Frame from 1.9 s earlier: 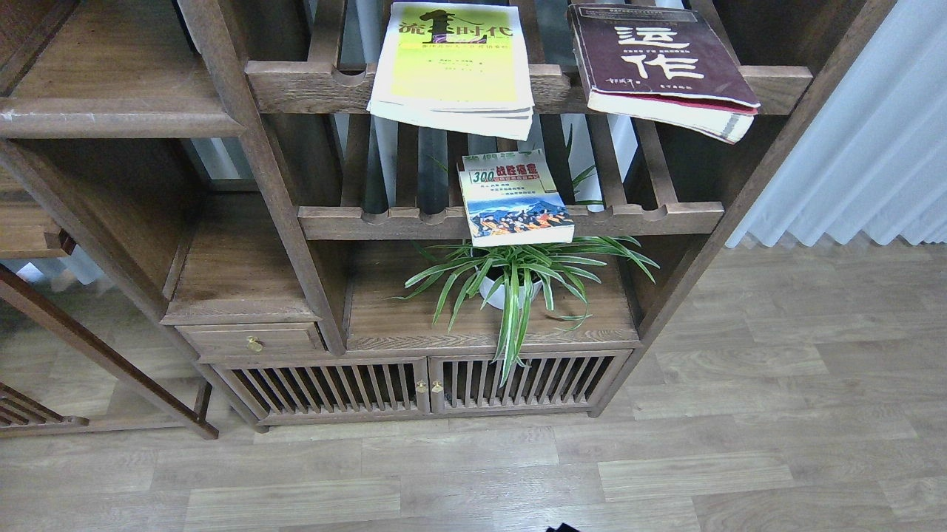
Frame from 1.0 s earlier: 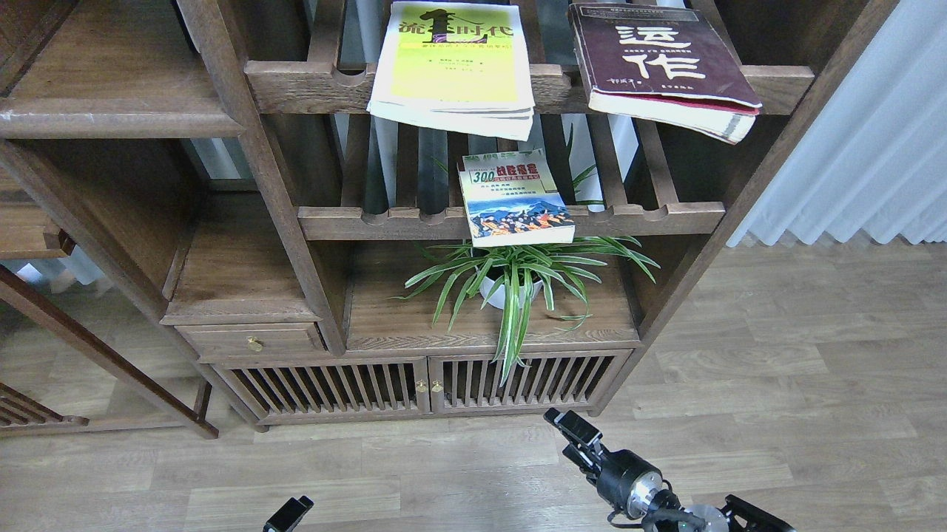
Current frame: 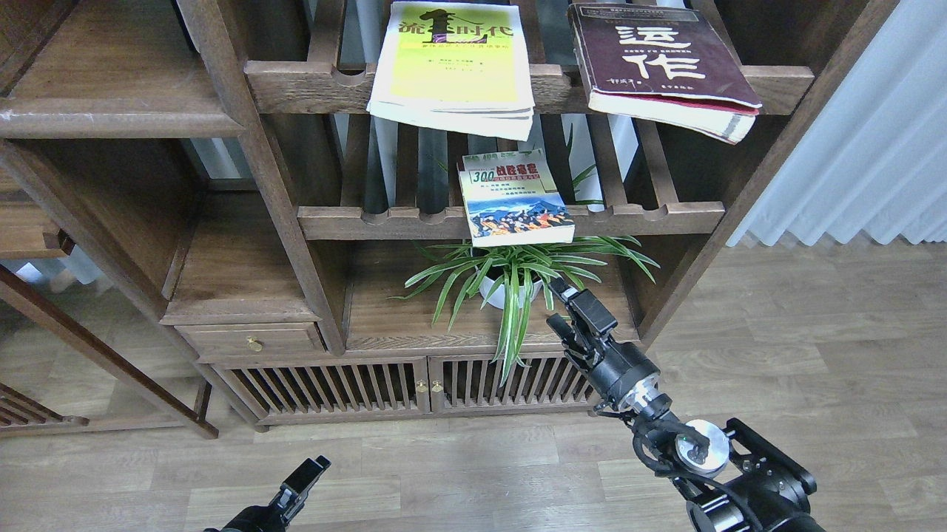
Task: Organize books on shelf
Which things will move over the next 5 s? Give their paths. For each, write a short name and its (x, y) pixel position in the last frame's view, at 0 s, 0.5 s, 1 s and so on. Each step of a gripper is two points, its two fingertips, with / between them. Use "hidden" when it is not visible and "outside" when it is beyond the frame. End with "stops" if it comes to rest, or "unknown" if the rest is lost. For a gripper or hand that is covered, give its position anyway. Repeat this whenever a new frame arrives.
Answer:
small book with mountain photo cover: (515, 198) (515, 198) (515, 198) (515, 198) (515, 198) (515, 198) (512, 196) (498, 207) (523, 259) (482, 329) (473, 366)
robot's left gripper: (300, 466)/(342, 502) (297, 474)/(339, 510) (296, 481)/(338, 517) (297, 481)/(339, 517) (296, 481)/(338, 518) (296, 482)/(338, 518) (295, 483)/(337, 519) (297, 481)/(339, 517) (333, 452)/(376, 488) (364, 401)/(407, 437) (377, 401)/(420, 438)
robot's right gripper: (574, 289)/(527, 318) (556, 273)/(511, 307) (545, 237)/(499, 272) (535, 235)/(490, 269) (534, 222)/(495, 251) (534, 217)/(504, 239) (518, 216)/(513, 220) (504, 234)/(503, 235) (541, 277)/(539, 278) (483, 364)/(482, 365) (481, 393)/(480, 394)

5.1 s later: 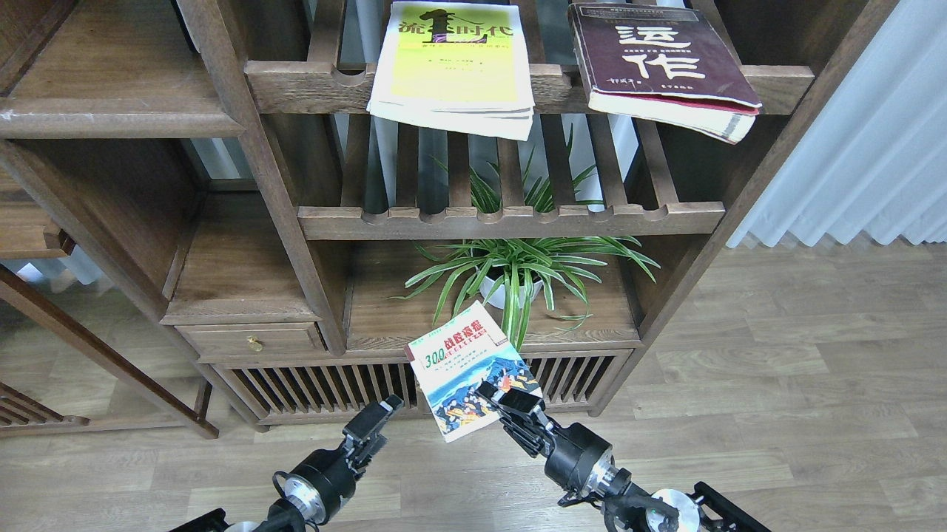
small book with mountain photo cover: (473, 371) (468, 373) (443, 370) (439, 382) (432, 385) (428, 399) (428, 437) (256, 448) (129, 399) (75, 331) (5, 230)
robot's left gripper: (384, 403)/(428, 441) (388, 392)/(432, 430) (392, 359)/(436, 397) (411, 353)/(449, 386) (410, 368)/(412, 369) (401, 379)/(402, 379) (411, 413)/(411, 414) (261, 419)/(262, 420) (114, 360)/(115, 360) (56, 275)/(57, 277) outside
robot's right gripper: (485, 396)/(483, 398) (478, 391)/(476, 393) (441, 397)/(439, 399) (437, 405)/(435, 407) (435, 408)/(433, 410) (452, 393)/(429, 424) (509, 388)/(471, 429) (527, 392)/(490, 431) (527, 390)/(489, 430) (526, 386)/(488, 426) (525, 372)/(487, 412)

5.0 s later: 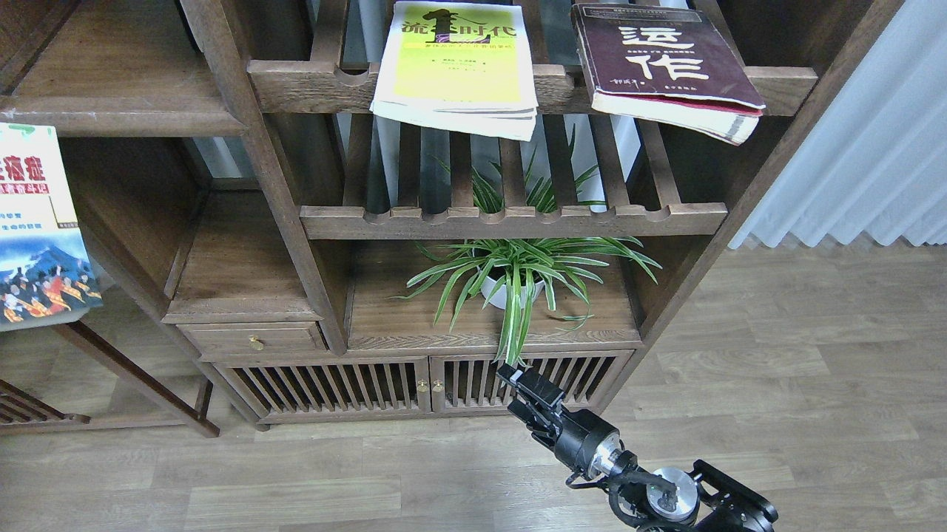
small book with mountain photo cover: (4, 229) (0, 141) (0, 49) (46, 16) (64, 13) (52, 5) (75, 4) (97, 21) (104, 29) (106, 50) (111, 50)
robot's right gripper: (525, 372)/(487, 412) (527, 367)/(488, 406) (526, 365)/(488, 404) (526, 360)/(487, 399) stops

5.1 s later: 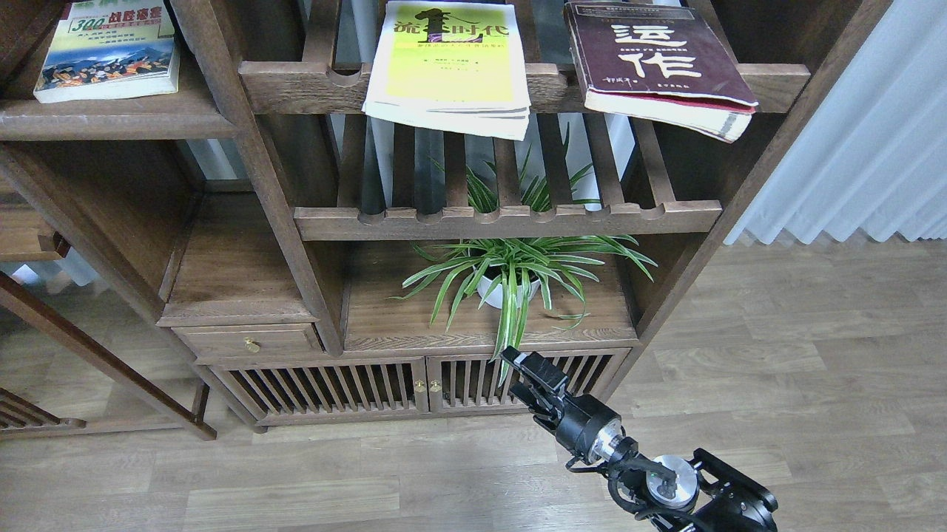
robot's left gripper: outside outside outside/(33, 42) outside/(40, 172) (107, 265)/(154, 320) (152, 318)/(196, 368) stops
robot's right gripper: (530, 356)/(490, 393) (531, 355)/(491, 393) (530, 357)/(491, 395) (532, 359)/(492, 397) (520, 314)/(477, 351) (555, 237)/(506, 275) (622, 186)/(566, 222) (654, 147)/(593, 187) (671, 92)/(605, 134) (670, 62)/(603, 104) (668, 52)/(618, 81)

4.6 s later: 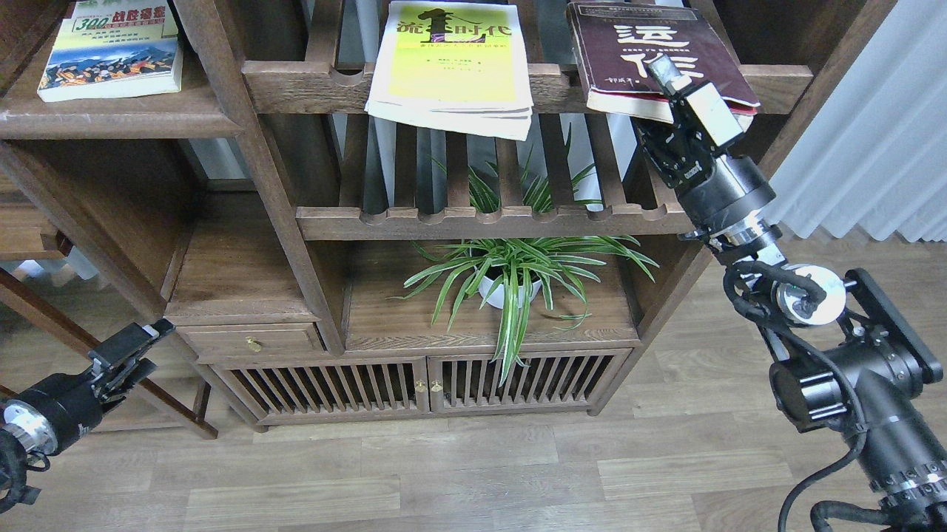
thick maroon book: (663, 69) (677, 58) (691, 46) (712, 60) (730, 164) (652, 244) (537, 236) (478, 254) (465, 279) (471, 284) (464, 295)
robot's left gripper: (147, 322)/(196, 365) (150, 323)/(198, 365) (150, 324)/(198, 365) (164, 329)/(212, 369) (215, 337)/(261, 375) (271, 352)/(316, 386) (351, 339)/(396, 374) (405, 319)/(450, 361) (411, 317)/(456, 362) (386, 324)/(431, 368) (389, 304)/(435, 345)
robot's right gripper: (672, 62)/(606, 103) (664, 51)/(627, 72) (657, 54)/(654, 56) (720, 103)/(717, 104) (736, 213)/(734, 214) (679, 293)/(677, 294) (528, 265)/(527, 266) (480, 295)/(478, 296) (476, 315)/(474, 317) (481, 317)/(479, 318) (473, 333)/(472, 334)

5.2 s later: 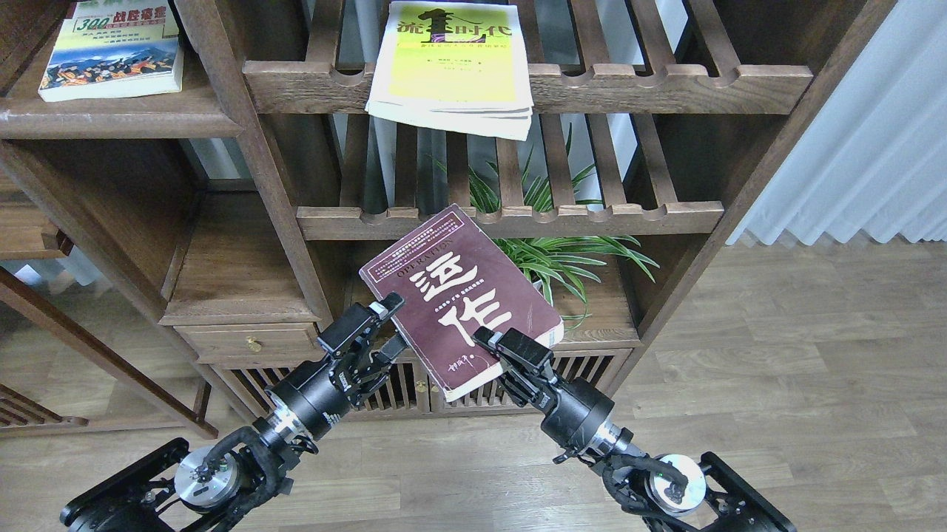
thick maroon book: (460, 301) (460, 310) (465, 304) (456, 306) (319, 339) (194, 317) (88, 238) (30, 130) (7, 63) (8, 27) (29, 19)
robot's left gripper: (393, 297)/(441, 337) (427, 286)/(464, 315) (454, 291)/(455, 291) (411, 302)/(411, 302) (299, 326)/(300, 326) (177, 305)/(177, 306) (66, 219)/(67, 220) outside outside outside outside
robot's right gripper: (469, 334)/(468, 336) (456, 345)/(455, 347) (456, 345)/(455, 347) (486, 335)/(452, 375) (508, 341)/(473, 380) (512, 321)/(476, 359) (514, 308)/(477, 348) (518, 302)/(480, 341) stops

